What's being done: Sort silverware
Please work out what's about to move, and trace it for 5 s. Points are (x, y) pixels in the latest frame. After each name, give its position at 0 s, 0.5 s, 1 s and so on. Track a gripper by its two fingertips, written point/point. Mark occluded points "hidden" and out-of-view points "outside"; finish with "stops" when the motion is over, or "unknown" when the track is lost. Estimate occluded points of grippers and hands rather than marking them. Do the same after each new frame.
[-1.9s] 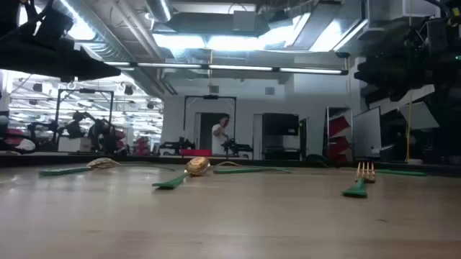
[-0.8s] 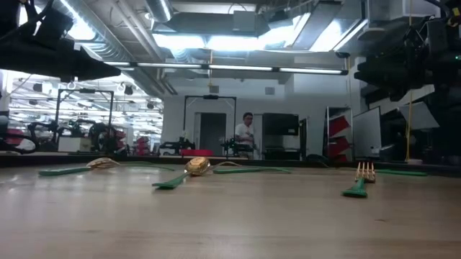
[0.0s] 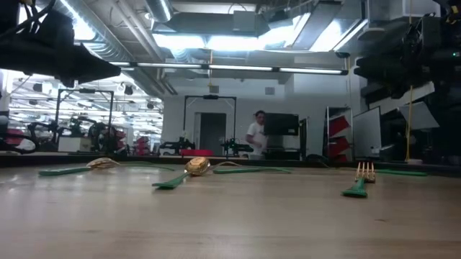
gold spoon with green handle: (130, 165) (130, 165) (130, 165) (130, 165) (129, 165) (128, 165) (130, 163) (145, 149) (160, 134) (218, 57) (267, 17)
robot's left gripper: (121, 72)/(122, 71) (125, 68)/(124, 67) (132, 96)/(132, 96) (135, 116)/(135, 116) (125, 137)/(124, 138) (122, 148)/(119, 150) (114, 168)/(109, 172) (120, 167)/(120, 168) (152, 140)/(152, 140) (222, 61)/(222, 61) (275, 12)/(275, 12)
robot's right gripper: (361, 61)/(359, 69) (361, 55)/(360, 64) (363, 46)/(361, 55) (367, 33)/(366, 42) (368, 35)/(368, 44) (367, 38)/(367, 46) (367, 41)/(367, 49) (367, 41)/(367, 49) (367, 41)/(367, 49) (367, 46)/(367, 53) (367, 46)/(367, 53)

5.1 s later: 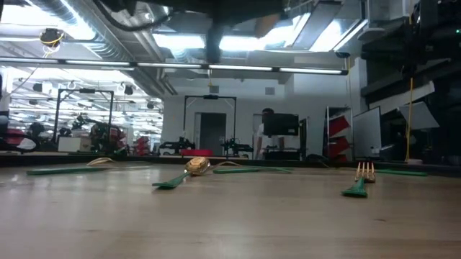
robot's left gripper: (287, 6)/(287, 6) outside outside outside outside outside outside outside outside outside outside

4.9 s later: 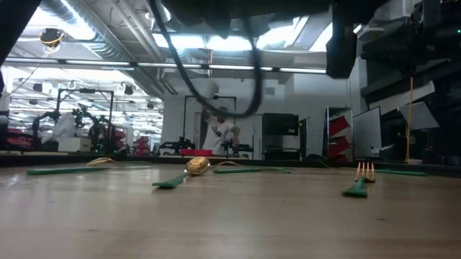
gold fork with green handle: (251, 168) (251, 168) (251, 168) (251, 168) (251, 168) (249, 167) (248, 149) (270, 75) (287, 16) hidden hidden
robot's left gripper: outside outside (290, 66)/(291, 69) (237, 129)/(237, 130) (230, 150)/(227, 154) (234, 164)/(229, 169) (230, 167)/(229, 167) (236, 131)/(236, 131) (301, 37)/(301, 37) outside outside
robot's right gripper: (367, 46)/(367, 53) (368, 43)/(367, 51) (363, 54)/(363, 62) (340, 57)/(343, 62) (326, 63)/(328, 66) (326, 61)/(328, 65) (326, 61)/(328, 65) (332, 56)/(334, 60) (344, 50)/(345, 55) stops

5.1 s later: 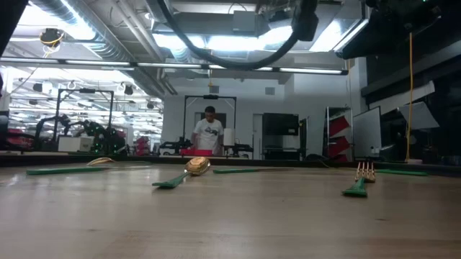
robot's left gripper: outside outside outside outside outside outside (242, 68)/(241, 68) (176, 122)/(178, 122) (184, 147)/(190, 144) (185, 164)/(195, 160) (181, 182)/(193, 180)
robot's right gripper: (347, 49)/(348, 54) (347, 49)/(348, 54) (347, 49)/(348, 54) (347, 49)/(348, 54) (347, 49)/(348, 54) (344, 57)/(346, 62) (332, 97)/(337, 102) (315, 109)/(320, 114) stops

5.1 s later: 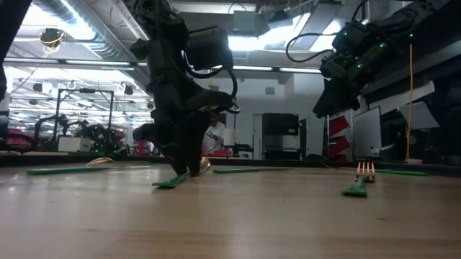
gold spoon with green handle: (184, 173) (160, 173) (185, 154) (269, 77) hidden hidden hidden hidden hidden hidden hidden
robot's left gripper: (179, 183)/(188, 181) (174, 184)/(174, 184) (200, 160)/(200, 160) (291, 69)/(292, 69) outside outside outside outside outside outside (248, 62)/(247, 56)
robot's right gripper: (316, 110)/(320, 114) (316, 110)/(320, 114) (316, 110)/(320, 114) (316, 110)/(320, 114) (319, 113)/(322, 116) (324, 117)/(328, 119) (327, 120)/(331, 122) (331, 123)/(335, 125) (334, 116)/(339, 118) (345, 146)/(350, 146) (344, 148)/(347, 147)

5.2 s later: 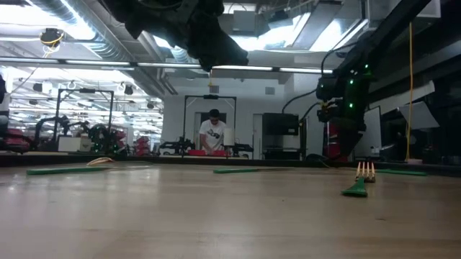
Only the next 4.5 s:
gold utensil with green handle: (348, 168) (348, 168) (350, 168) (353, 168) (354, 166) (353, 143) (354, 89) (354, 35) hidden hidden
robot's left gripper: (247, 62)/(247, 56) (247, 62)/(246, 57) (247, 63)/(246, 57) (247, 63)/(246, 57) (247, 63)/(246, 58) (245, 62)/(244, 56) (242, 67)/(241, 62) (241, 70)/(241, 65) (241, 69)/(241, 63) (243, 61)/(243, 52)
robot's right gripper: (345, 158)/(347, 157) (346, 169)/(349, 168) (346, 170)/(346, 170) (345, 170)/(345, 170) (345, 166)/(345, 166) (345, 156)/(345, 156) (352, 112)/(352, 112) (346, 22)/(346, 22) outside outside

